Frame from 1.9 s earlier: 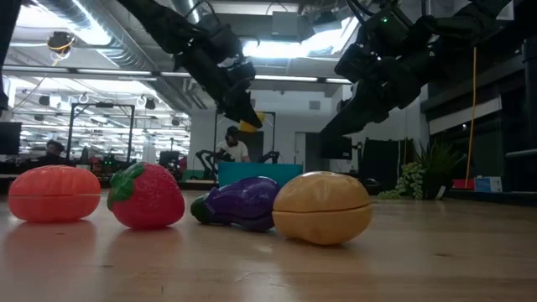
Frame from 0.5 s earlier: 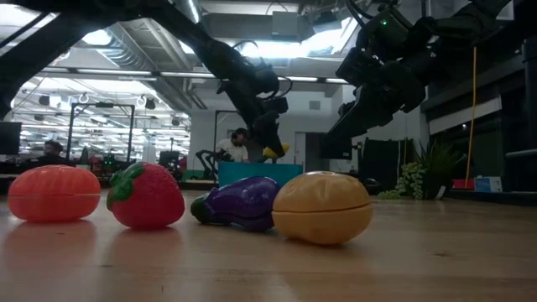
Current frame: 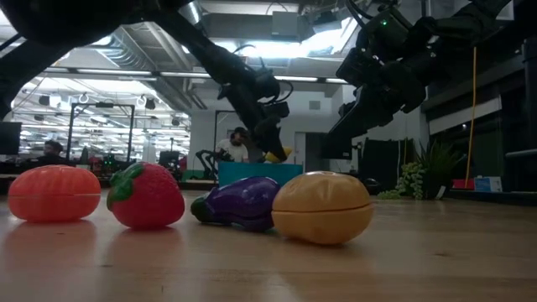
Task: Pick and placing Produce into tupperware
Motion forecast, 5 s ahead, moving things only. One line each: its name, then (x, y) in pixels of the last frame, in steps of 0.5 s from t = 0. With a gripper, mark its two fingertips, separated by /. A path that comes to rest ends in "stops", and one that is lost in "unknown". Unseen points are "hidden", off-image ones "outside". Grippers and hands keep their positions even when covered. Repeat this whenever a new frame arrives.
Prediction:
robot's left gripper: (281, 160)/(284, 159) (285, 159)/(288, 158) (282, 148)/(286, 147) (296, 128)/(295, 118) (277, 94)/(276, 83) (207, 52)/(195, 35) (166, 34)/(142, 14) (148, 33)/(114, 8) (128, 24)/outside (115, 30)/outside (115, 31)/outside
robot's right gripper: (331, 137)/(324, 143) (332, 137)/(324, 143) (332, 138)/(324, 144) (332, 138)/(324, 144) (325, 130)/(318, 136) (329, 104)/(322, 112) (361, 48)/(352, 71) (372, 14)/(359, 55) outside/(313, 17) outside/(331, 60) outside/(318, 54)

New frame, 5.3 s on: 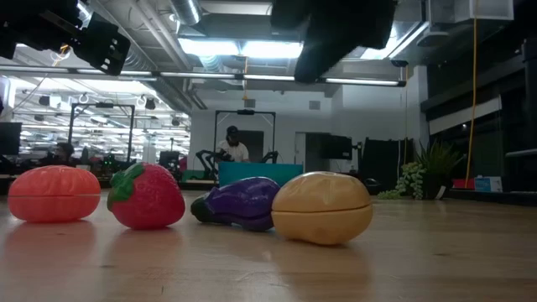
tan toy potato: (322, 208) (322, 208) (322, 208) (322, 208) (317, 208) (315, 208) (313, 207) (315, 192) (334, 116) (353, 40) (360, 28)
robot's left gripper: (115, 31)/outside (115, 33)/(64, 0) (114, 36)/(64, 3) (111, 44)/(61, 13) (110, 49)/(59, 19) (109, 54)/(59, 24) (109, 54)/(59, 25) (109, 54)/(59, 25) (109, 54)/(59, 24) (117, 58)/(73, 31) (117, 58)/(73, 31)
robot's right gripper: (287, 27)/(306, 81) (313, 88)/(336, 120) (316, 148)/(344, 167) (289, 153)/(324, 177) (292, 219)/(325, 222) (301, 238)/(318, 230) (316, 296)/(315, 261) (310, 286)/(313, 262) (314, 201)/(316, 195) (355, 96)/(352, 97) (373, 2)/(380, 9)

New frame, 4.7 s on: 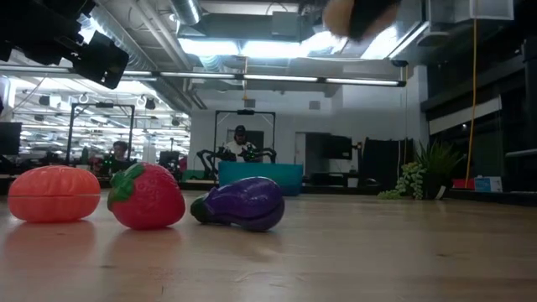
tan toy potato: (361, 10) (360, 39) (359, 68) (318, 65) (289, 66) (328, 90) (316, 104) (292, 111) (268, 118) (257, 131) (242, 147)
robot's left gripper: (117, 58)/(73, 31) (117, 58)/(73, 31) (117, 58)/(73, 30) (117, 58)/(73, 31) (117, 58)/(73, 30) (118, 59)/(74, 31) (128, 69)/(92, 46) (139, 74)/(110, 55) (135, 83)/(106, 66) (138, 83)/(110, 69) (140, 84)/(113, 71)
robot's right gripper: (357, 45)/(359, 49) (374, 16)/(384, 24) (336, 85)/(359, 93) (280, 78)/(307, 100) (252, 65)/(267, 88) (301, 90)/(307, 104) (302, 107)/(307, 115) (282, 109)/(284, 117) (259, 121)/(262, 126) (250, 131)/(252, 135) (237, 150)/(239, 154)

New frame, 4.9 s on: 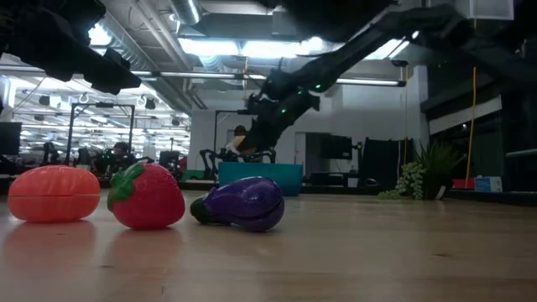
tan toy potato: (245, 146) (232, 153) (232, 158) hidden hidden hidden hidden hidden hidden hidden hidden
robot's left gripper: (140, 84)/(113, 71) (140, 85)/(113, 72) (139, 88)/(112, 76) (138, 88)/(112, 76) (141, 89)/(117, 77) (146, 91)/(125, 83) (146, 92)/(128, 80) (151, 82)/(134, 69) (151, 79)/(122, 58) (141, 117)/(111, 101) (141, 126)/(109, 119)
robot's right gripper: (240, 147)/(242, 151) (230, 161)/(233, 165) (229, 164)/(232, 168) (226, 152)/(232, 161) (244, 108)/(250, 118) (237, 94)/(242, 106) (279, 71)/(276, 86) (288, 63)/(281, 82) (289, 49)/(278, 70) (288, 34)/(276, 60) (289, 31)/(277, 58)

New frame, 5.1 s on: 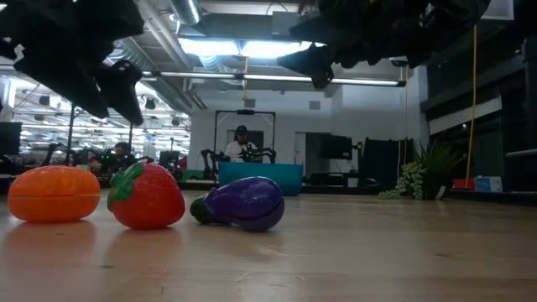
orange toy pumpkin: (55, 194) (55, 194) (55, 194) (55, 194) (55, 194) (55, 194) (55, 194) (62, 190) (76, 185) (119, 76) (117, 67)
robot's left gripper: (140, 125)/(107, 119) (120, 117)/(62, 89) (117, 115)/(57, 84) (110, 142)/(58, 124) (100, 147)/(21, 144) (93, 170)/(12, 181) (101, 199)/(33, 223) (95, 207)/(48, 224) (104, 198)/(60, 212) (137, 97)/(117, 97) (135, 85)/(122, 75)
robot's right gripper: (290, 34)/(277, 60) (295, 35)/(279, 61) (297, 33)/(280, 59) (298, 35)/(281, 62) (302, 30)/(282, 58) (315, 13)/(288, 46) (318, 9)/(289, 44) (318, 11)/(290, 46) (319, 12)/(290, 47) (322, 18)/(293, 51) (331, 23)/(298, 56)

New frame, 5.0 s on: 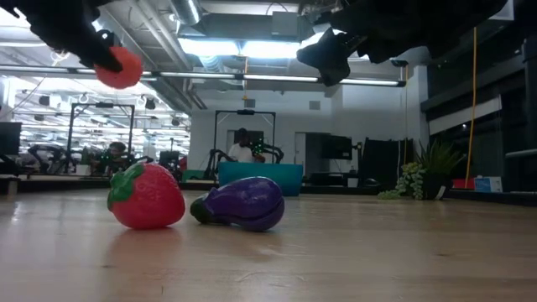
orange toy pumpkin: (117, 67) (128, 64) (145, 63) (174, 78) (206, 108) (227, 116) (249, 123) (247, 140) (248, 156) (248, 162) hidden
robot's left gripper: (135, 85)/(122, 75) (147, 80)/(131, 69) (163, 76)/(148, 63) (191, 91)/(181, 80) (217, 115)/(215, 109) (242, 124)/(244, 119) (253, 130)/(257, 128) (249, 145)/(253, 145) (248, 160)/(251, 161) (243, 167)/(246, 169) (244, 162)/(247, 164)
robot's right gripper: (331, 23)/(298, 56) (301, 7)/(277, 38) (287, 51)/(271, 74) (345, 84)/(326, 103) (336, 94)/(323, 110) (336, 97)/(323, 113) stops

